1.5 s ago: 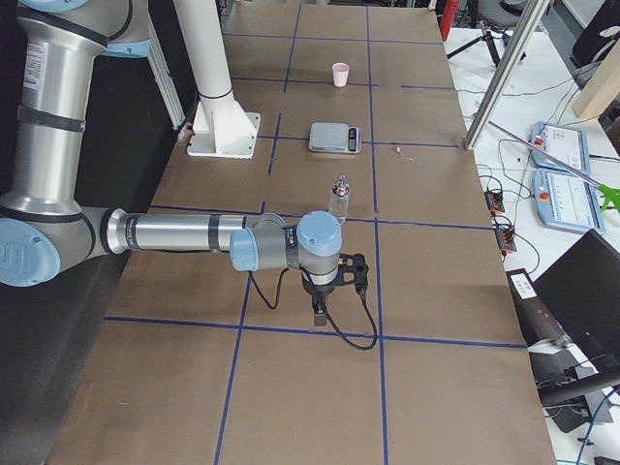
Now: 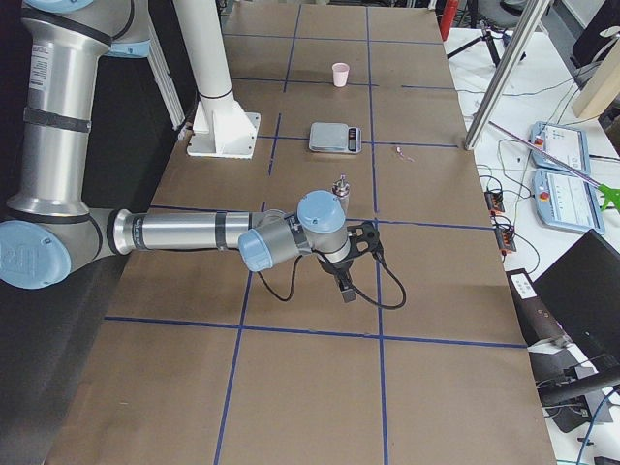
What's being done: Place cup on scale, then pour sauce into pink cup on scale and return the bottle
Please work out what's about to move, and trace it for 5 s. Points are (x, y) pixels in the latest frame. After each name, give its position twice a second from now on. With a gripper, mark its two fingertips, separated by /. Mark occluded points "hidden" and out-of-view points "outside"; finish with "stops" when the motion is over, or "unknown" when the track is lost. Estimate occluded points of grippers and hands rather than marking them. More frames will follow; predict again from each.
pink cup: (340, 75) (340, 75) (340, 75) (340, 75) (340, 75) (340, 75) (340, 75) (344, 80) (349, 88) (344, 102) (340, 117)
robot's left gripper: outside outside (369, 4)/(362, 11) (356, 37)/(353, 43) (345, 59)/(345, 64) (344, 64)/(344, 67) (343, 66)/(343, 66) (350, 65)/(350, 65) (350, 88)/(350, 89) (344, 109)/(345, 109) (341, 112)/(342, 112)
robot's right gripper: (340, 263)/(351, 293) (339, 258)/(349, 288) (337, 259)/(347, 290) (336, 260)/(346, 291) (335, 262)/(344, 292) (333, 262)/(342, 293) (332, 263)/(341, 294) stops

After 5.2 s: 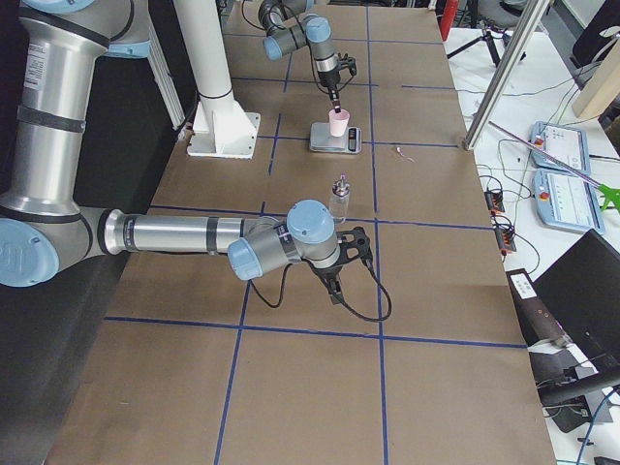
robot's left gripper: (341, 112)/(341, 112) (339, 112)/(339, 113) (338, 113)/(339, 113) (338, 112)/(339, 114) (337, 104)/(338, 112) (346, 77)/(345, 88) (371, 41)/(365, 54) (375, 15)/(371, 27) outside outside outside
robot's right gripper: (330, 265)/(338, 296) (330, 265)/(339, 296) (330, 265)/(338, 296) (330, 265)/(339, 296) (330, 265)/(339, 296) (334, 256)/(341, 287) (338, 227)/(343, 259) (328, 187)/(330, 217) (316, 170)/(316, 197) (306, 173)/(305, 198) (300, 182)/(299, 202)

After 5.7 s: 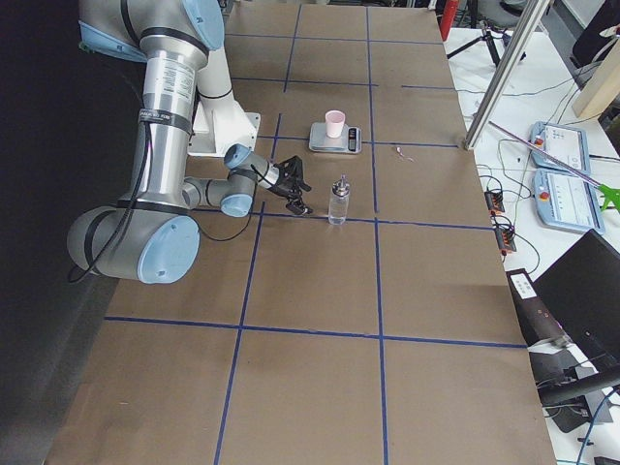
clear glass bottle with metal spout: (339, 202) (339, 202) (339, 202) (339, 202) (340, 199) (342, 195) (348, 181) (354, 156) (356, 140) (351, 136) (346, 132)
robot's right gripper: (312, 191)/(313, 211) (321, 191)/(323, 211) (332, 190)/(334, 210) (338, 193)/(340, 212) (340, 195)/(342, 213) (345, 191)/(347, 205) (350, 176)/(354, 188) (356, 155)/(360, 165) (362, 135)/(366, 141) (354, 136)/(359, 138) (345, 135)/(350, 131)

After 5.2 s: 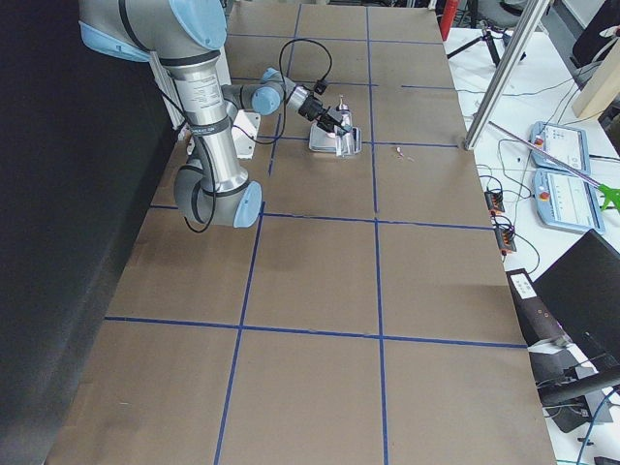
clear glass bottle with metal spout: (344, 131) (347, 134) (349, 134) (351, 132) (353, 130) (353, 130) (353, 130) (353, 130) (353, 130) (351, 123) (348, 112)
robot's right gripper: (345, 136)/(350, 131) (345, 139)/(352, 131) (350, 140)/(356, 128) (353, 136)/(358, 122) (353, 136)/(359, 120) (353, 135)/(359, 120) (353, 135)/(359, 120) (353, 135)/(359, 120) (353, 135)/(359, 120) (352, 129)/(358, 115) (348, 119)/(355, 110)

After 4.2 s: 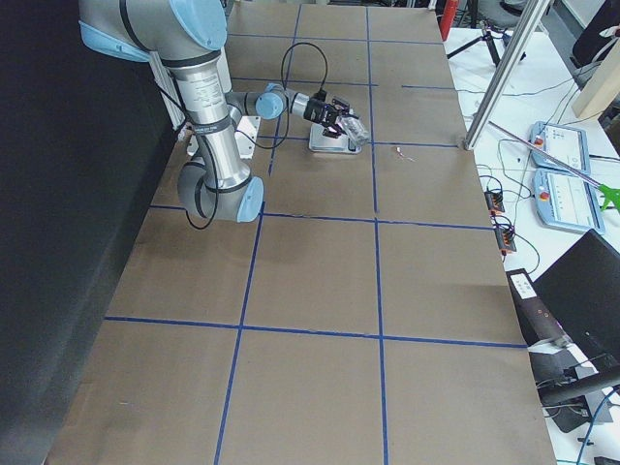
clear glass bottle with metal spout: (353, 130) (350, 119) (347, 116) (344, 129) (341, 142) (340, 158) (341, 179) (338, 186) (335, 189) stops
robot's right gripper: (353, 134)/(359, 119) (349, 125)/(356, 113) (346, 116)/(353, 110) (344, 118)/(349, 121) (342, 135)/(347, 144) (340, 155)/(342, 168) (345, 176)/(345, 189) (341, 184)/(340, 197) (338, 186)/(337, 199) stops

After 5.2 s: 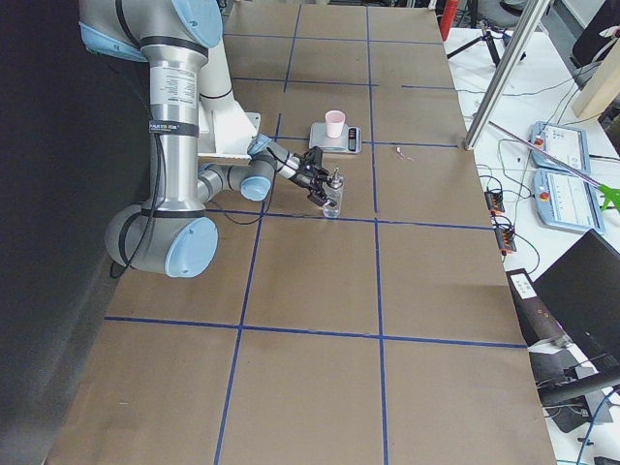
robot's right gripper: (337, 189)/(336, 204) (336, 187)/(334, 205) (328, 189)/(328, 207) (315, 191)/(316, 209) (304, 203)/(307, 222) (320, 239)/(326, 261) (344, 278)/(354, 307) (366, 292)/(373, 326) (348, 316)/(354, 352) (333, 324)/(340, 360) (328, 319)/(335, 355)

